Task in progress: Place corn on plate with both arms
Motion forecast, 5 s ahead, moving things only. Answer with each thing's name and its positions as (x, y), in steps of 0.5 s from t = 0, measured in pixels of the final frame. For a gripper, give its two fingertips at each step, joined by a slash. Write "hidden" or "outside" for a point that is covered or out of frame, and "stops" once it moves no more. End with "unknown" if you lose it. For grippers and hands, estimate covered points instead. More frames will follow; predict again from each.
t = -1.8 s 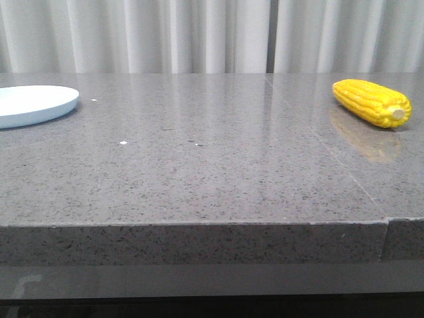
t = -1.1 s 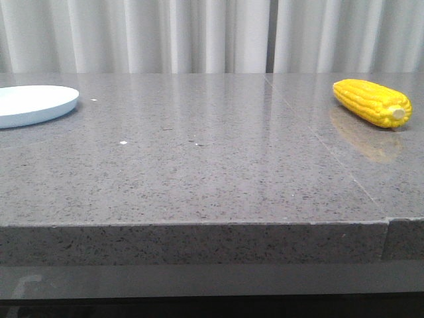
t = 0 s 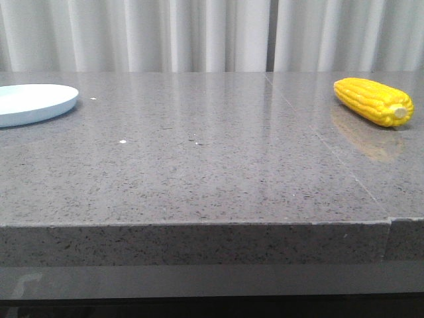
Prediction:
light blue plate: (17, 105) (17, 105) (17, 105) (17, 105) (17, 105) (17, 105) (17, 105) (18, 105) (20, 103) (65, 74) (150, 85)
robot's left gripper: outside outside outside outside outside outside outside outside outside outside (106, 44)/(107, 44)

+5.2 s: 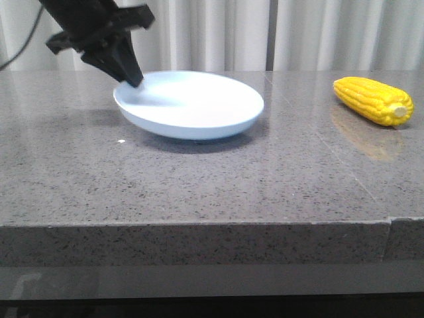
light blue plate: (189, 105) (192, 118) (193, 123) stops
yellow corn cob: (373, 101) (373, 101) (373, 101) (373, 101) (373, 101) (373, 101) (373, 101) (373, 101) (373, 99) (344, 91) (263, 80)
robot's left gripper: (134, 75)/(135, 75) (131, 88)/(149, 83) outside outside outside outside stops
robot's right gripper: outside outside outside outside outside outside outside (382, 50)/outside (349, 97)/(386, 96) (347, 67)/(376, 66) (231, 31)/(262, 39)

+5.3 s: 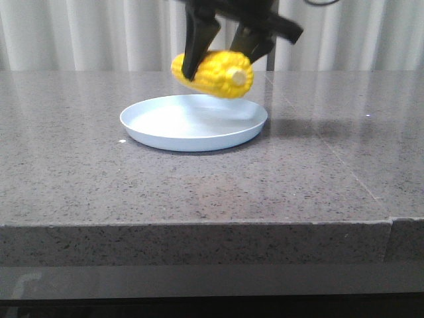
yellow corn cob: (213, 74) (206, 104) (204, 109) stops
robot's right gripper: (191, 67)/(222, 75) (177, 92)/(221, 102) (228, 9)/(277, 16) outside outside outside outside stops

